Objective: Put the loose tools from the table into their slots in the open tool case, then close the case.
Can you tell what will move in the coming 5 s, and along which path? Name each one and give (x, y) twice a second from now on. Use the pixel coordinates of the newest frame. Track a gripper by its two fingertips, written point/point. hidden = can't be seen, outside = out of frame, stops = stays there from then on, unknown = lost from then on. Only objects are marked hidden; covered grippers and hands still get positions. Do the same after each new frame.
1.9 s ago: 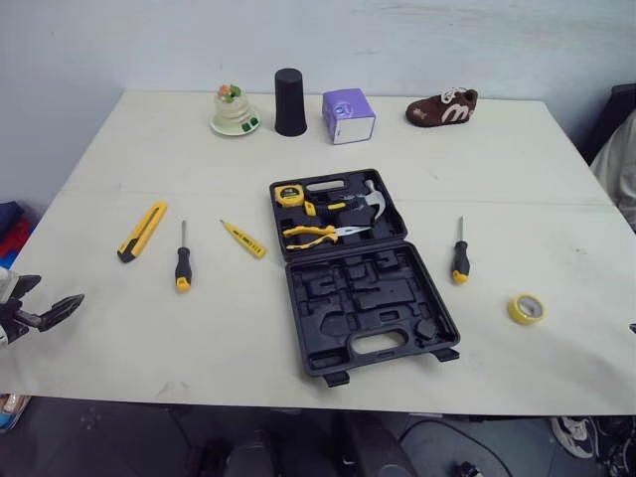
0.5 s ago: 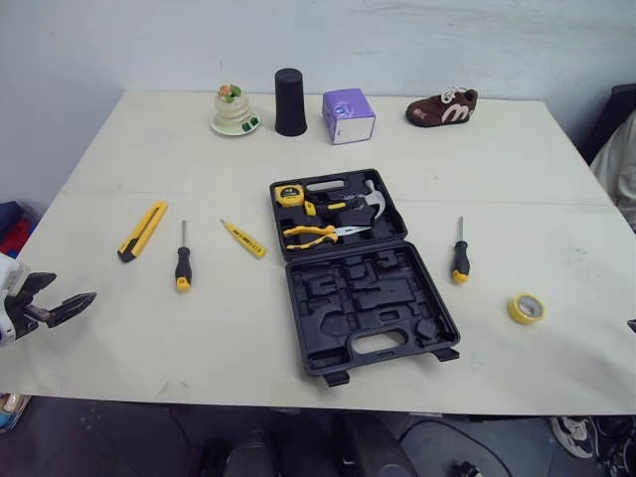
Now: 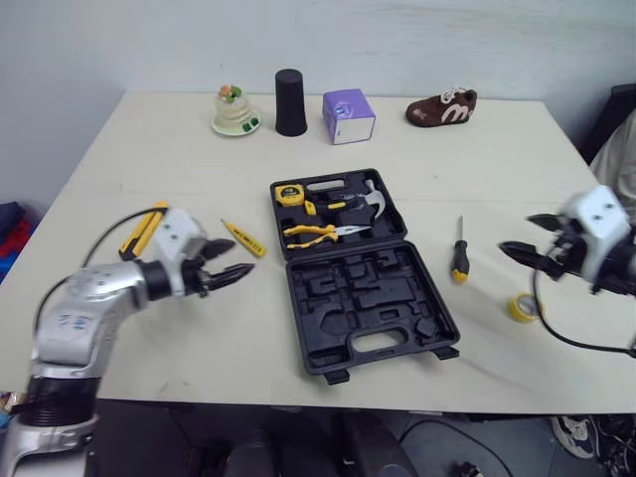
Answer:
black tool case: (357, 272) (357, 272) (357, 272) (352, 280) (352, 312) (359, 316) (374, 317) (383, 318) stops
left gripper: (236, 242)/(254, 265) (277, 260)/(281, 263) (288, 259)/(290, 263) (279, 260)/(281, 264) (287, 269)/(289, 273) (293, 272)/(295, 276) (259, 282)/(262, 286) (162, 290)/(182, 301) (47, 293)/(89, 305) (106, 282)/(149, 286) (171, 266)/(212, 271)
right gripper: (499, 245)/(527, 218) (435, 236)/(440, 232) (408, 241)/(412, 236) (405, 254)/(409, 250) (419, 295)/(422, 291) (426, 298)/(429, 294) (467, 294)/(470, 289) (543, 295)/(564, 282) (613, 294)/(634, 274) (524, 285)/(536, 248) (393, 311)/(400, 251)

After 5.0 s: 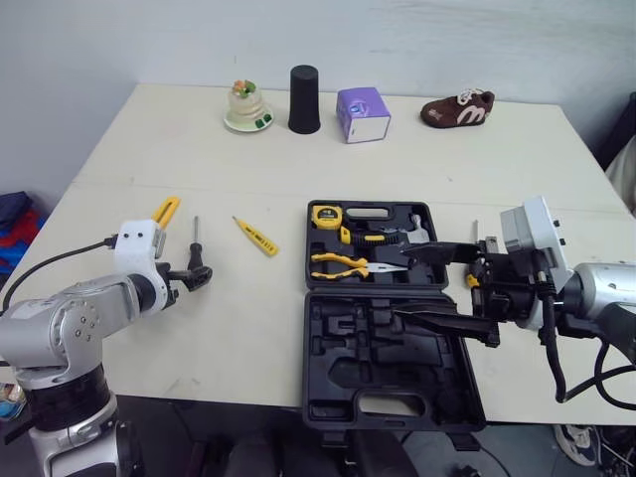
black tool case: (383, 318) (391, 320) (391, 320) (387, 318) (389, 319) (391, 320) (391, 320) (388, 316) (383, 310) (380, 304) (378, 299)
black and yellow screwdriver: (195, 257) (206, 253) (208, 252) (195, 234) (295, 273) (355, 300) (360, 304) (364, 302) (359, 295) (353, 287) (357, 279)
black and yellow screwdriver: (473, 259) hidden hidden hidden hidden (483, 261) (485, 262) (484, 262) (483, 261) (485, 262) (488, 263)
left gripper: (171, 266)/(212, 271) (186, 261)/(218, 267) (202, 261)/(216, 263) (189, 238)/(197, 247) (285, 272)/(290, 283) (342, 295)/(344, 308) (347, 298)/(348, 312) (354, 294)/(353, 308) (350, 287)/(349, 301) (346, 280)/(343, 293) (349, 270)/(343, 297)
right gripper: (393, 311)/(400, 251) (359, 308)/(366, 248) (354, 302)/(364, 245) (389, 297)/(397, 245) (430, 335)/(451, 290) (454, 358)/(486, 319) (455, 359)/(492, 324) (454, 357)/(492, 324) (446, 352)/(484, 320) (438, 348)/(477, 316) (437, 351)/(477, 320)

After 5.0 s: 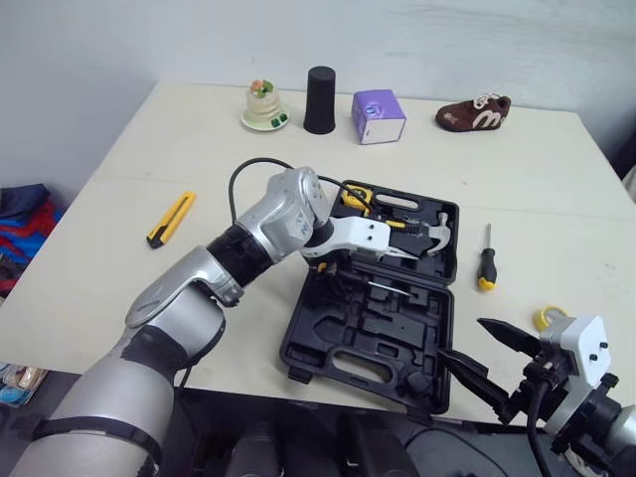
left gripper: (349, 270)/(343, 297) (375, 232)/(364, 253) (370, 272)/(369, 278) (368, 274)/(366, 280) (369, 281)/(367, 287) (299, 278)/(308, 286) (180, 268)/(206, 279) (86, 276)/(125, 287) (119, 243)/(153, 261) (249, 217)/(265, 260) (320, 208)/(326, 264)
right gripper: (437, 351)/(477, 320) (436, 344)/(475, 310) (439, 336)/(477, 301) (436, 339)/(474, 305) (436, 342)/(475, 309) (482, 340)/(520, 310) (556, 334)/(592, 307) (606, 326)/(633, 303) (579, 313)/(620, 290) (498, 282)/(547, 271) (469, 276)/(510, 286)

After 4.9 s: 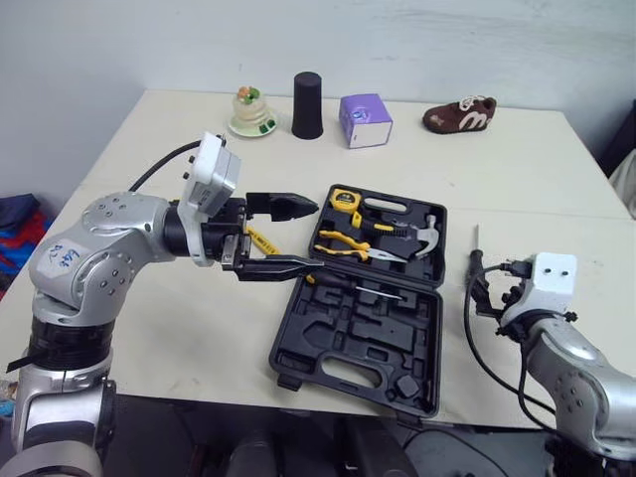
black and yellow screwdriver: (476, 264) (476, 262) (468, 260) (427, 256) (394, 304) (391, 307) (391, 309) stops
left gripper: (319, 208)/(325, 264) (323, 207)/(329, 265) (322, 213)/(326, 271) (295, 242)/(291, 299) (289, 263)/(279, 319) (294, 260)/(286, 315) (297, 256)/(293, 312) (303, 257)/(297, 313) (307, 259)/(300, 314) (278, 260)/(276, 310) (132, 261)/(158, 285)
right gripper: (469, 277)/(513, 288) (468, 272)/(498, 276) (461, 269)/(478, 264) (428, 273)/(436, 258) (395, 312)/(400, 299) (384, 312)/(390, 300) (376, 309)/(387, 268) (373, 306)/(381, 279) (372, 304)/(375, 297) (399, 311)/(405, 302) (530, 338)/(549, 319)

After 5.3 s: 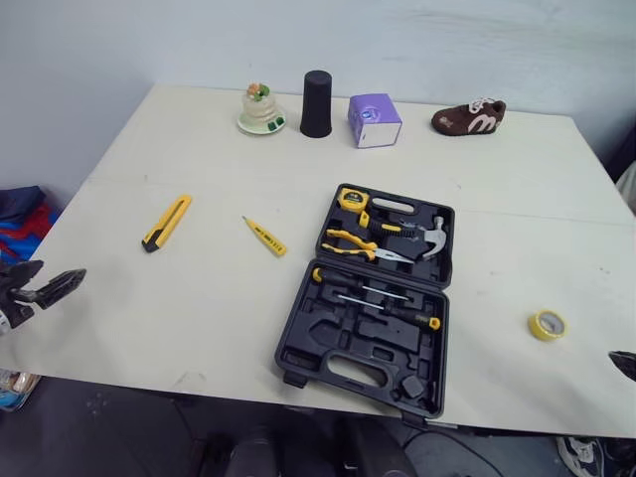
black tool case: (373, 300) (373, 300) (373, 300) (377, 300) (386, 301) (382, 301) (375, 300) stops
black and yellow screwdriver: (353, 283) (353, 283) (353, 282) (358, 282) (366, 283) (362, 283) (354, 282) stops
black and yellow screwdriver: (396, 313) (396, 312) (396, 311) (400, 312) (409, 314) (404, 313) (397, 311) stops
yellow voltage tester pen: (265, 236) (265, 236) (265, 236) (271, 234) (280, 233) (278, 231) (260, 245) (248, 261) (249, 261) (248, 257) (244, 245)
left gripper: (44, 262)/(86, 270) (129, 250)/(170, 256) (214, 238)/(253, 242) (259, 235)/(293, 232) (277, 238)/(299, 231) (274, 237)/(287, 236) (255, 248)/(263, 252) (236, 259)/(249, 273) (226, 260)/(254, 281) (232, 259)/(255, 273) (235, 244)/(242, 255)
right gripper: (608, 354)/(634, 329) (525, 339)/(549, 302) (442, 324)/(462, 276) (394, 314)/(411, 262) (383, 310)/(400, 259) (382, 312)/(400, 261) (382, 316)/(400, 264) stops

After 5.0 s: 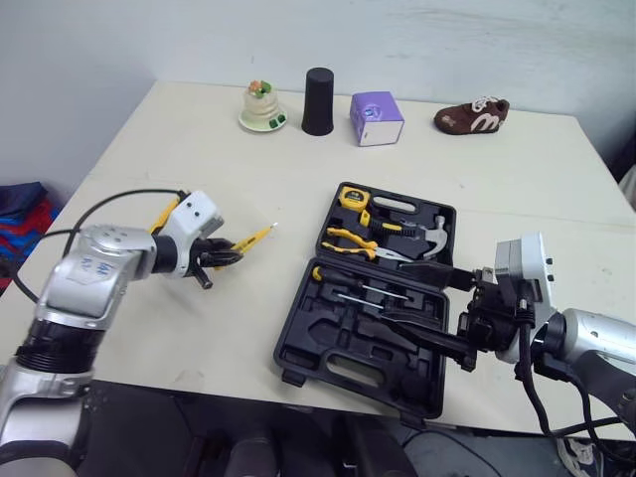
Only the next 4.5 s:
yellow voltage tester pen: (244, 245) (311, 290) (335, 294) (339, 300) (337, 302) (342, 306) stops
left gripper: (235, 244)/(242, 255) (292, 281)/(291, 294) (323, 284)/(319, 297) (329, 290)/(326, 302) (329, 294)/(325, 305) (336, 290)/(331, 309) (354, 274)/(345, 301) (348, 297)/(345, 302) (333, 284)/(333, 296) (232, 248)/(252, 274)
right gripper: (378, 317)/(397, 266) (400, 356)/(421, 309) (405, 366)/(432, 323) (409, 364)/(439, 326) (410, 363)/(440, 324) (411, 363)/(441, 324) (411, 361)/(442, 324) (409, 357)/(440, 318) (423, 353)/(456, 316) (523, 346)/(556, 318)

